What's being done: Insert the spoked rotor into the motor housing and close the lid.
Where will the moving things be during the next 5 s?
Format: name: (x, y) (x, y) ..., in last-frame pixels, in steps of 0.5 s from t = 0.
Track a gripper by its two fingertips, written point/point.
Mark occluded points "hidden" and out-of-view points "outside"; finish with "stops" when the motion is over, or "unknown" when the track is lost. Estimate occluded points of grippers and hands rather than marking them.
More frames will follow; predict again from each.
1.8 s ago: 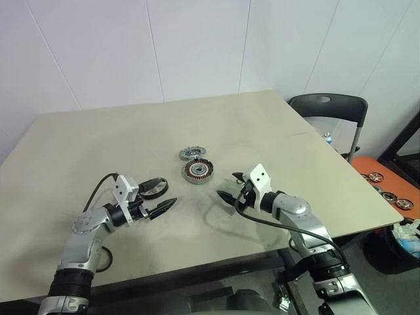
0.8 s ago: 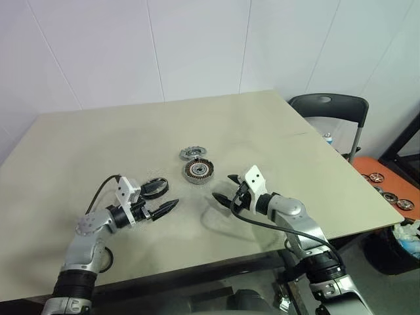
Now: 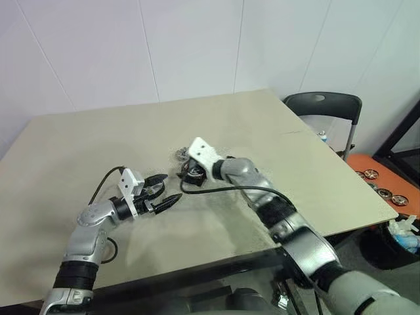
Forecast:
motor housing with copper coils: (194, 172) (194, 172) (192, 174) (192, 177) (193, 178) (194, 177) (191, 182) (189, 193) (190, 198) stops
round grey motor lid: (188, 154) (188, 154) (188, 155) (184, 158) (183, 161) (190, 158) (188, 164) (184, 172) (182, 175) stops
left gripper: (168, 175)/(182, 194) (153, 177)/(171, 194) (149, 176)/(169, 193) (145, 176)/(166, 192) (143, 176)/(164, 192) (143, 176)/(164, 192) (142, 176)/(163, 191) (141, 176)/(163, 191) (143, 175)/(163, 190) (146, 175)/(165, 191) (146, 177)/(166, 193)
right gripper: (177, 175)/(191, 165) (185, 191)/(198, 176) (184, 189)/(196, 177) (184, 199)/(194, 184) (185, 200)/(194, 185) (187, 193)/(196, 180) (184, 194)/(191, 182) (182, 194)/(189, 187) (215, 188)/(221, 182) (233, 184)/(237, 179) (222, 184)/(226, 179)

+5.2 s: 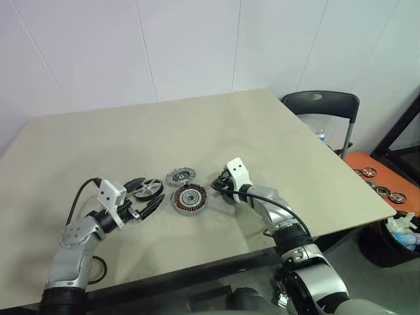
left gripper: (146, 178)/(165, 194) (144, 179)/(164, 195) (144, 177)/(164, 194) (144, 176)/(164, 192) (139, 174)/(159, 191) (128, 174)/(148, 190) (123, 174)/(143, 191) (117, 175)/(138, 191) (118, 174)/(139, 189) (118, 173)/(140, 188) (122, 173)/(144, 188)
right gripper: (217, 184)/(220, 179) (216, 184)/(220, 179) (216, 185)/(220, 180) (216, 185)/(219, 180) (202, 188)/(206, 184) (187, 194)/(189, 191) stops

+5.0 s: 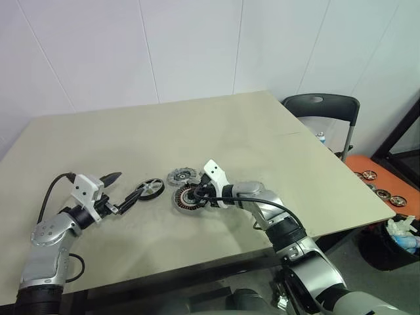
left gripper: (122, 173)/(144, 188) (123, 173)/(144, 188) (124, 173)/(145, 188) (125, 175)/(146, 191) (129, 181)/(149, 196) (133, 187)/(152, 201) (139, 184)/(159, 199) (140, 184)/(159, 199) (140, 182)/(160, 198) (144, 182)/(162, 198) (144, 182)/(163, 198)
right gripper: (188, 196)/(191, 192) (192, 194)/(194, 187) (191, 194)/(188, 186) (195, 194)/(189, 186) (194, 193)/(189, 185) (194, 192)/(188, 185) (191, 192)/(189, 185) (194, 196)/(196, 192) (189, 194)/(192, 190) (192, 179)/(194, 176) (183, 190)/(185, 187)

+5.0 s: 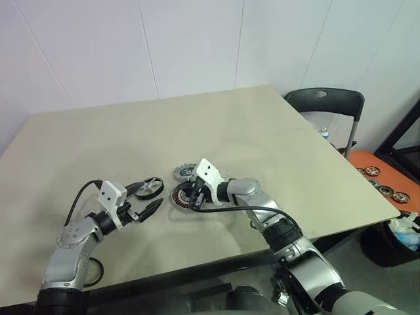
left gripper: (144, 182)/(163, 198) (145, 182)/(164, 198) (145, 182)/(164, 198) (146, 182)/(165, 198) (146, 182)/(165, 198) (146, 182)/(164, 198) (146, 182)/(165, 198) (144, 187)/(163, 200) (147, 199)/(164, 203) stops
right gripper: (183, 190)/(185, 187) (175, 177)/(177, 174) (182, 186)/(184, 183) (184, 194)/(186, 191) (173, 174)/(175, 172) (183, 190)/(185, 187) (182, 195)/(184, 192) (183, 171)/(185, 169) (187, 172)/(189, 169) (189, 189)/(191, 186) (191, 180)/(192, 177)

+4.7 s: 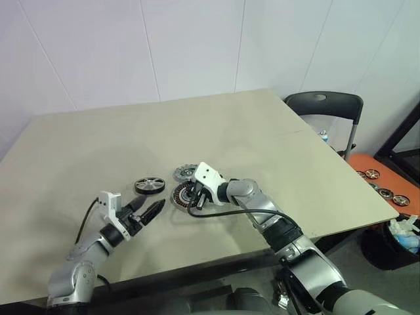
motor housing with copper coils: (188, 197) (188, 197) (191, 197) (195, 196) (193, 196) (191, 196) (190, 197) (186, 198) (183, 202) (184, 206) (185, 206)
round grey motor lid: (188, 173) (188, 173) (191, 173) (195, 173) (192, 171) (190, 172) (189, 172) (194, 176) (205, 185) (216, 197) (217, 196)
spoked rotor: (150, 186) (149, 190) (153, 190) (164, 183) (187, 171) (195, 186) (191, 187) (185, 192) (183, 198) (184, 203) (185, 204)
left gripper: (147, 196)/(165, 199) (151, 204)/(159, 205) (156, 197)/(158, 199) (166, 179)/(163, 184) (187, 168)/(184, 174) (197, 183)/(194, 188) (194, 183)/(190, 188) (188, 183)/(189, 185) (172, 177)/(181, 177) (159, 164)/(172, 167) (169, 164)/(178, 169)
right gripper: (186, 189)/(188, 186) (193, 174)/(195, 171) (194, 166)/(196, 164) (196, 163)/(197, 161) (211, 157)/(212, 155) (210, 164)/(212, 162) (208, 165)/(210, 163) (210, 165)/(211, 163) (207, 164)/(208, 162) (197, 176)/(199, 174) (200, 202)/(202, 200)

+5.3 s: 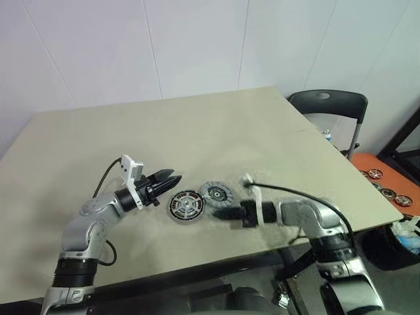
round grey motor lid: (217, 195) (211, 192) (210, 188) (203, 183) (196, 178) (194, 179) (188, 186) (185, 196) (184, 205) stops
left gripper: (174, 171)/(182, 177) (182, 189)/(188, 199) (182, 193)/(188, 206) (175, 180)/(179, 188) (167, 165)/(169, 166) (166, 166)/(168, 167) (165, 168)/(167, 169) (166, 169)/(169, 170) (171, 167)/(173, 168) (165, 181)/(167, 183) (154, 203)/(156, 205)
right gripper: (213, 215)/(215, 212) (202, 201)/(204, 199) (211, 184)/(207, 176) (202, 181)/(201, 173) (189, 179)/(190, 171) (180, 178)/(186, 170) (175, 184)/(182, 170) (173, 193)/(179, 180) (181, 200)/(190, 182) (178, 205)/(186, 186) (175, 209)/(182, 189)

